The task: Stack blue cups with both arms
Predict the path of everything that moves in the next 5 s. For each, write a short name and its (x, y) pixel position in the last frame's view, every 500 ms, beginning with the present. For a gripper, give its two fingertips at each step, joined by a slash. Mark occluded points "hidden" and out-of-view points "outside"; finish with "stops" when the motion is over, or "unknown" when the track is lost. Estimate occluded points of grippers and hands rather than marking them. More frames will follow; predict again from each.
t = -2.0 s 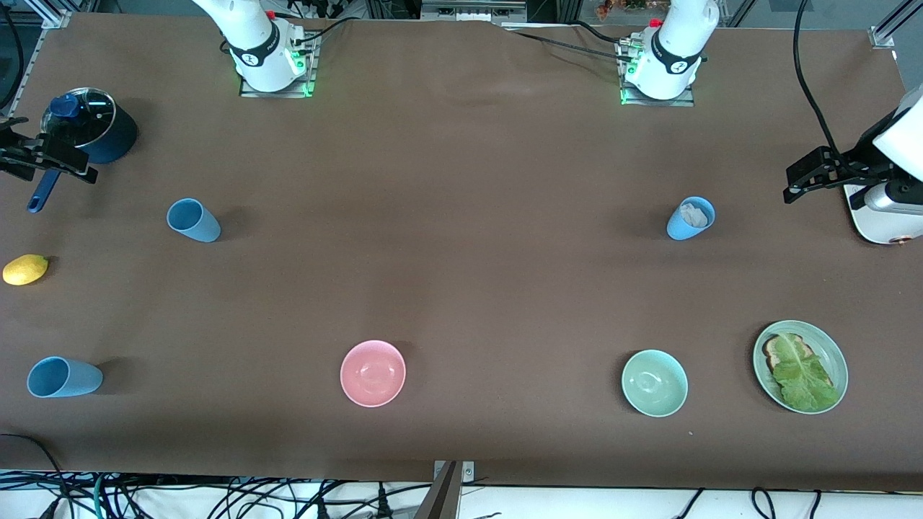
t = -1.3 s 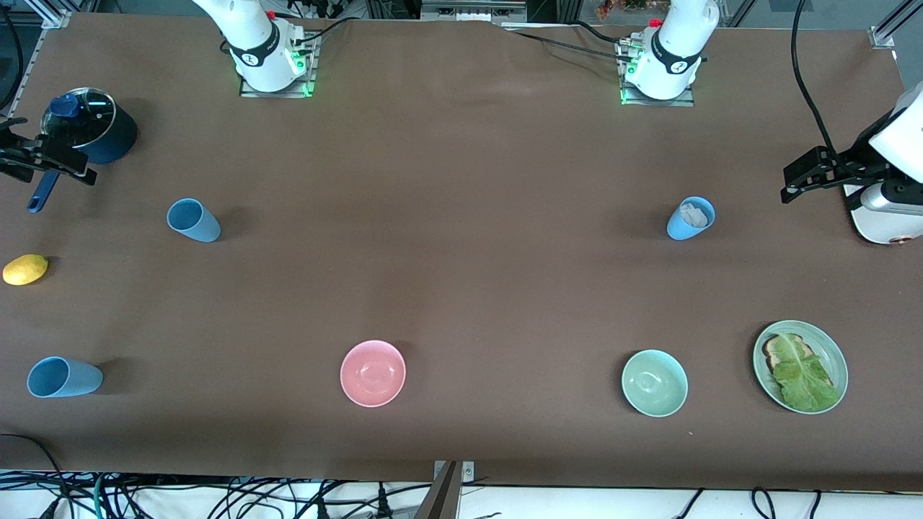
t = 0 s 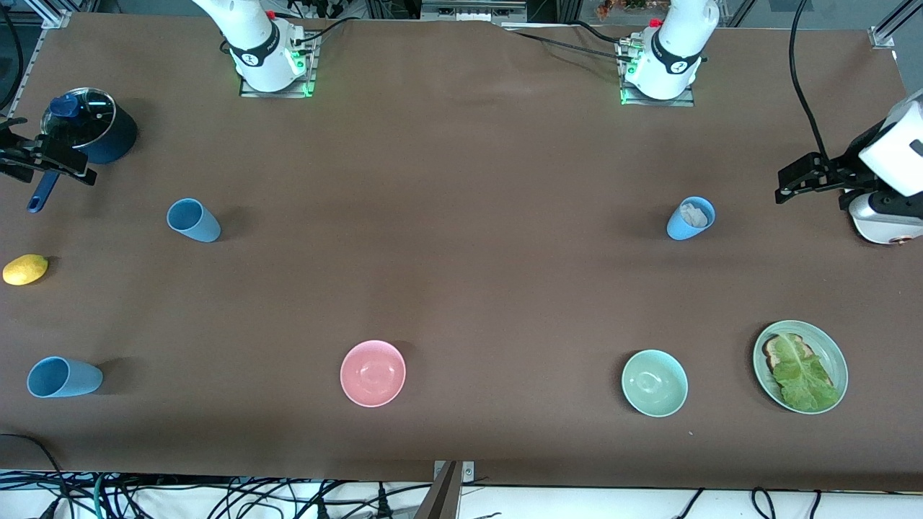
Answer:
robot's left gripper: (778, 198)/(837, 204) (762, 211)/(816, 216) (754, 216)/(806, 221) (736, 214)/(785, 218) (719, 201)/(765, 206) (714, 202)/(757, 207) (708, 207)/(751, 211) (703, 214)/(744, 218) (706, 215)/(747, 219) (705, 215)/(746, 219) (699, 223)/(739, 228)
robot's right gripper: (33, 177)/(91, 180) (33, 177)/(91, 180) (33, 177)/(91, 180) (34, 177)/(92, 179) (34, 177)/(92, 179) (34, 177)/(92, 180) (46, 174)/(102, 176) (57, 175)/(111, 177) stops

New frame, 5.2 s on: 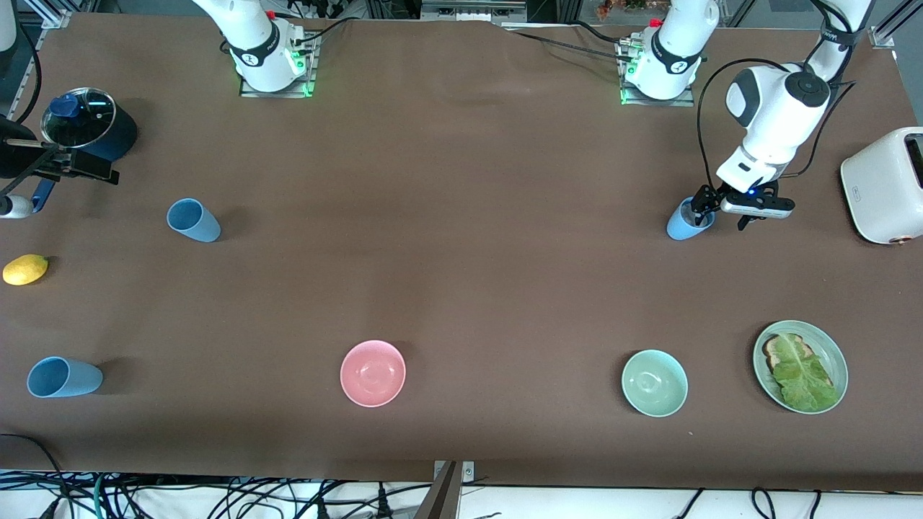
blue cup with white contents: (691, 218) (691, 218) (695, 223) (702, 228) (719, 222) (749, 211) (749, 202) (705, 206) (624, 205) (552, 207) (489, 212)
robot's left gripper: (698, 223)/(738, 228) (698, 225)/(735, 229) (710, 230)/(719, 231) (715, 233)/(718, 233) (737, 228)/(740, 229) (770, 218)/(774, 218) (781, 208)/(785, 208) (728, 211)/(732, 211) (633, 203)/(637, 203) (545, 194)/(548, 193) (502, 205)/(505, 203)

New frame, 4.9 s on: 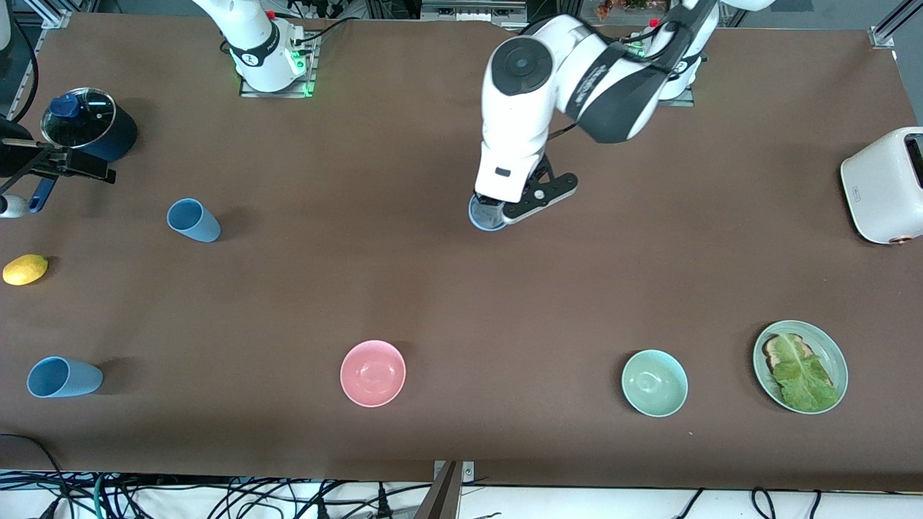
blue cup with white contents: (490, 209) (481, 229) (472, 248) (463, 254) (455, 252) (451, 251) (458, 248) stops
robot's left gripper: (506, 201)/(509, 199) (491, 228)/(493, 227) (485, 245)/(487, 243) (470, 247)/(473, 246) (463, 242)/(465, 241) (462, 246)/(465, 244) (452, 258)/(478, 241) (446, 259)/(479, 238) (446, 251)/(482, 232) (466, 236)/(507, 219) (545, 231)/(595, 218)
robot's right gripper: (59, 174)/(111, 178) (58, 174)/(111, 177) (55, 174)/(108, 177) (55, 174)/(108, 177) (55, 174)/(108, 177) (55, 174)/(108, 177) (58, 168)/(111, 172) (63, 170)/(114, 173) (62, 170)/(114, 173) (72, 186)/(122, 187) (116, 208)/(158, 208)

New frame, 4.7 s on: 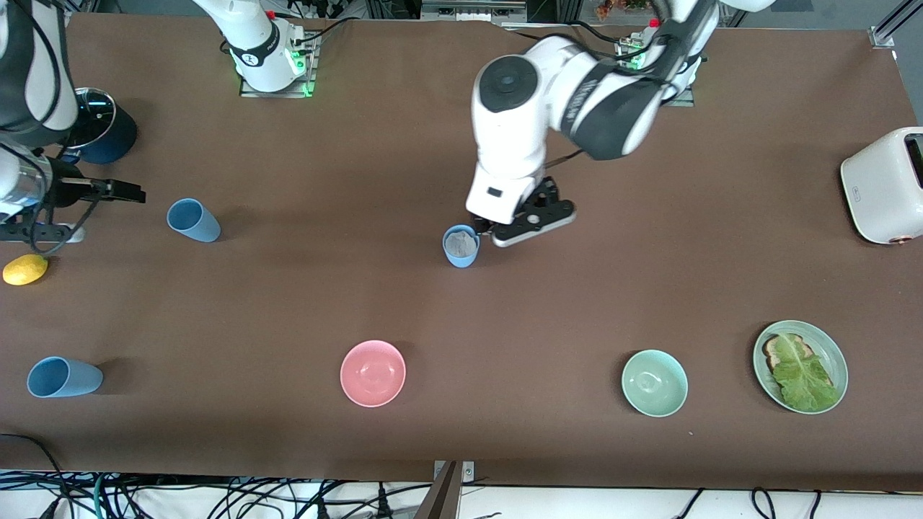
empty blue cup: (193, 221) (193, 221) (193, 221) (193, 220) (191, 215) (189, 209) (197, 206) (286, 213) (376, 221) (451, 228) (455, 229)
robot's left gripper: (493, 234)/(537, 218) (592, 232)/(645, 221) (649, 223)/(704, 209) (705, 226)/(759, 207) (731, 228)/(788, 215) (771, 232)/(828, 217) (799, 225)/(859, 218) (793, 183)/(856, 179) (782, 174)/(841, 168) (779, 195)/(838, 190) (774, 211)/(831, 206)
robot's right gripper: (95, 197)/(141, 198) (134, 210)/(174, 210) (149, 212)/(187, 212) (161, 216)/(187, 215) (173, 217)/(175, 217) (162, 215)/(164, 215) (173, 205)/(175, 204) (277, 206)/(279, 206) (397, 206)/(400, 207) (433, 220)/(435, 221) (438, 221)/(440, 221)

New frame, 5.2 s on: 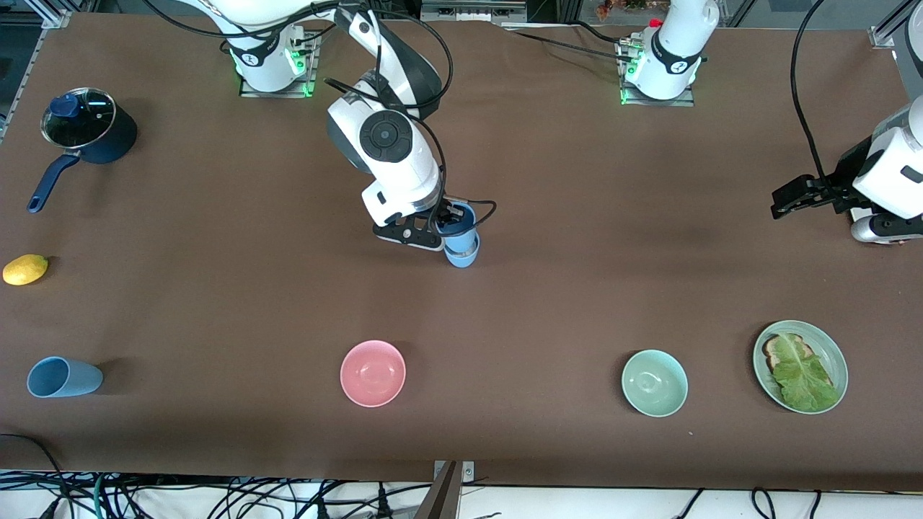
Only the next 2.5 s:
robot's right gripper: (439, 222)/(441, 222) (434, 223)/(448, 226) (411, 221)/(454, 229) (287, 205)/(339, 213) (154, 199)/(210, 199) (104, 202)/(156, 201)

